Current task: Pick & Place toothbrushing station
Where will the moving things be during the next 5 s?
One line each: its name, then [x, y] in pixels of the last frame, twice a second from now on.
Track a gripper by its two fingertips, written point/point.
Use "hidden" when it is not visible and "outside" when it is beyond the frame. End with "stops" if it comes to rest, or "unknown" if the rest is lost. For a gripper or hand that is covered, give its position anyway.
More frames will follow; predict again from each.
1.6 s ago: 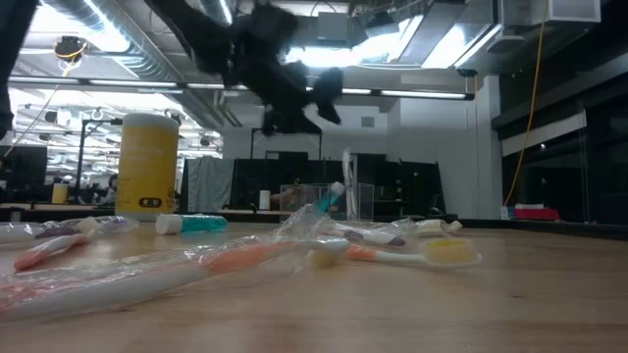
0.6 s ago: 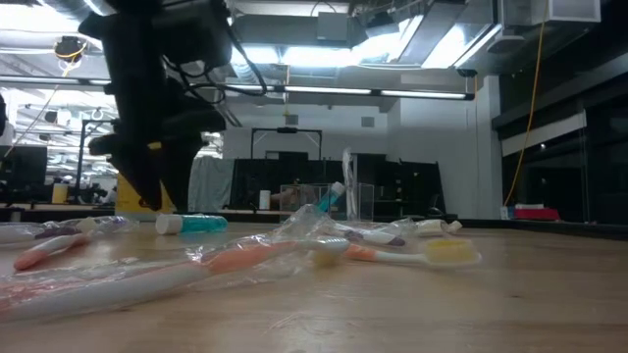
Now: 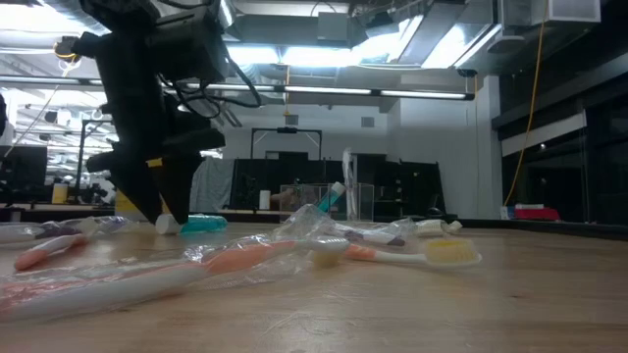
teal mouthwash bottle with white cap: [191, 224] [245, 191] [299, 159] [331, 145] [325, 157] [317, 169] [318, 178] [318, 187] stops
robot's left gripper: [161, 226]/[184, 225] [184, 215]/[193, 212] [312, 102]/[316, 92] [339, 136]/[341, 128] [328, 155]/[330, 148] [323, 158]/[325, 151] [319, 168]/[321, 159] [330, 137]/[329, 122] [357, 21]/outside [313, 110]/[316, 107] [335, 154]/[330, 160]

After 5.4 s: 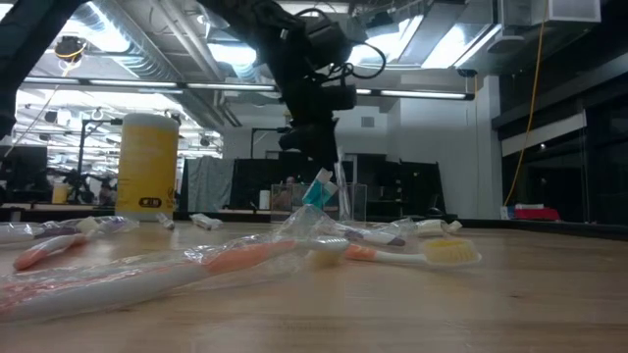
robot's left gripper: [335, 162]/[331, 170] [331, 166]/[326, 173] [329, 168]/[325, 175] [324, 176]/[323, 181] [309, 173]/[309, 173] [311, 176]/[311, 176] [331, 170]/[331, 170] [337, 178]/[337, 178] [321, 173]/[321, 173] [329, 160]/[329, 160] [323, 159]/[323, 159]

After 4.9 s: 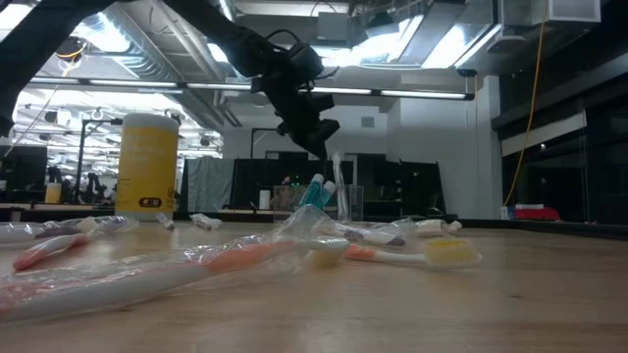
robot's left gripper: [325, 159]/[325, 159] [319, 180]/[319, 180] [322, 156]/[322, 156] [326, 169]/[326, 169] [332, 199]/[332, 199] [336, 192]/[336, 192] [341, 188]/[341, 188] [273, 188]/[273, 188] [201, 210]/[206, 211] [194, 216]/[211, 215] [201, 227]/[208, 227]

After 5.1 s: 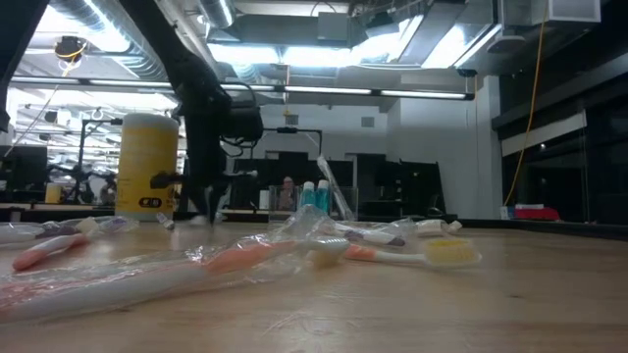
plastic-wrapped white toothbrush: [205, 219] [298, 143] [302, 140] [344, 138] [348, 162] [344, 178] [340, 174] [340, 165] [343, 174] [345, 179] [345, 179]
robot's left gripper: [212, 226]/[213, 226] [296, 122]/[296, 122] [293, 129]/[293, 129] [344, 120]/[344, 120] [350, 142]/[350, 142] [347, 164]/[347, 164] [343, 149]/[343, 149] [343, 145]/[343, 145] [335, 160]/[344, 158] [268, 159]/[282, 162] [163, 195]/[190, 192]

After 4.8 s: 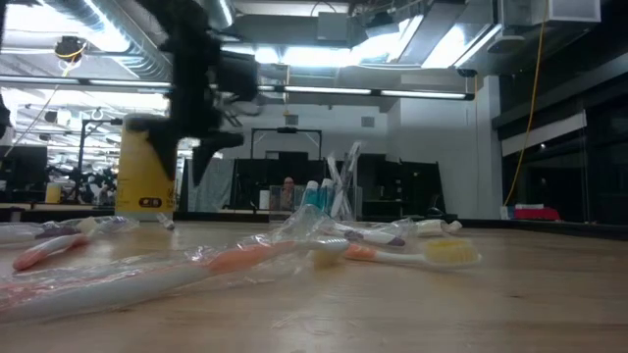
plastic-wrapped purple toothbrush: [166, 222] [166, 222] [166, 222] [181, 220] [258, 116] [330, 11] [340, 10] [345, 10] [345, 10] [351, 16] [352, 86]
robot's left gripper: [173, 182]/[196, 186] [151, 201]/[175, 198] [152, 211]/[177, 208] [158, 235]/[167, 235] [275, 136]/[277, 134] [318, 0]/outside outside outside outside [308, 63]/[313, 48] outside
robot's right gripper: outside outside outside outside outside outside outside outside outside outside [354, 60]/[355, 61]

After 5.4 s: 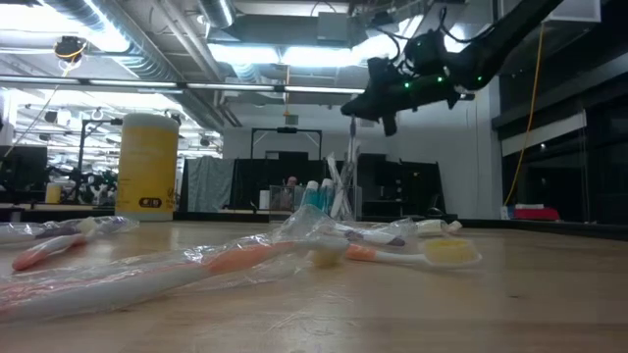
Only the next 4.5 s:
plastic-wrapped purple toothbrush: [352, 142] [355, 168] [357, 176] [354, 182] stops
robot's right gripper: [342, 111]/[342, 111] [342, 134]/[342, 135] [343, 141]/[343, 141] [337, 143]/[338, 144] [334, 154]/[337, 158] [346, 141]/[351, 145] [389, 119]/[395, 124] [450, 153]/[458, 157] [431, 198]/[443, 202] [441, 211]/[454, 213]

